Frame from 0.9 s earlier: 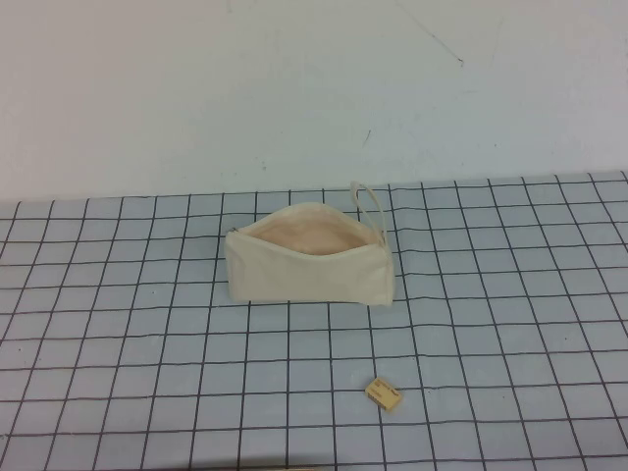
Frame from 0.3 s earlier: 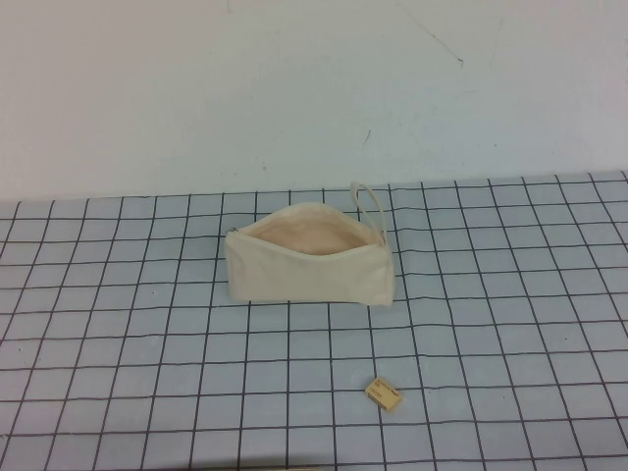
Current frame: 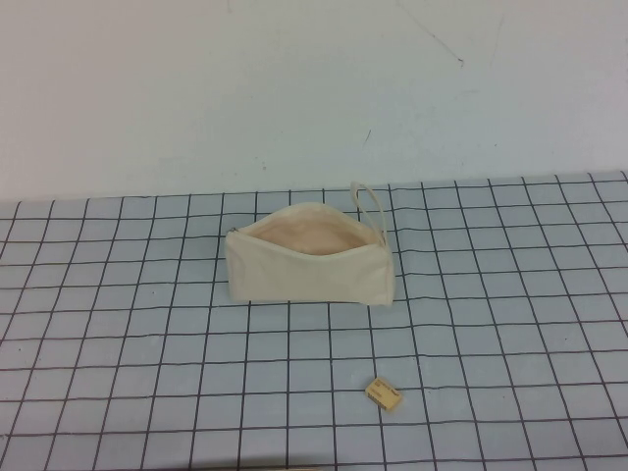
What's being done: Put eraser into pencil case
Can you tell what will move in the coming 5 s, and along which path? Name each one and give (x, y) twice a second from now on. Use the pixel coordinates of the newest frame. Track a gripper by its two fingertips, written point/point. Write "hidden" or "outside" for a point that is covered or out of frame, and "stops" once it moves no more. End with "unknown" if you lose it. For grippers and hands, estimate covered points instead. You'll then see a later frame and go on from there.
small yellow eraser: (384, 393) (384, 393) (384, 393) (384, 393) (384, 393) (384, 393) (384, 393) (367, 361) (327, 257) hidden hidden
robot's right gripper: outside outside outside outside (569, 353)/(571, 351) (377, 392)/(396, 359) (378, 414)/(394, 381) (373, 388)/(379, 373) (300, 198)/(310, 183) (294, 177)/(319, 142) (370, 81)/(370, 80)

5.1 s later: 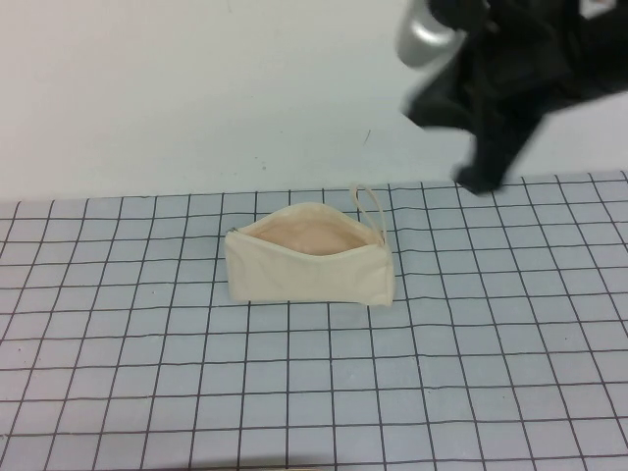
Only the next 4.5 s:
robot's right gripper: (420, 118)/(420, 117) (612, 214)/(612, 214) outside outside outside outside outside outside outside outside

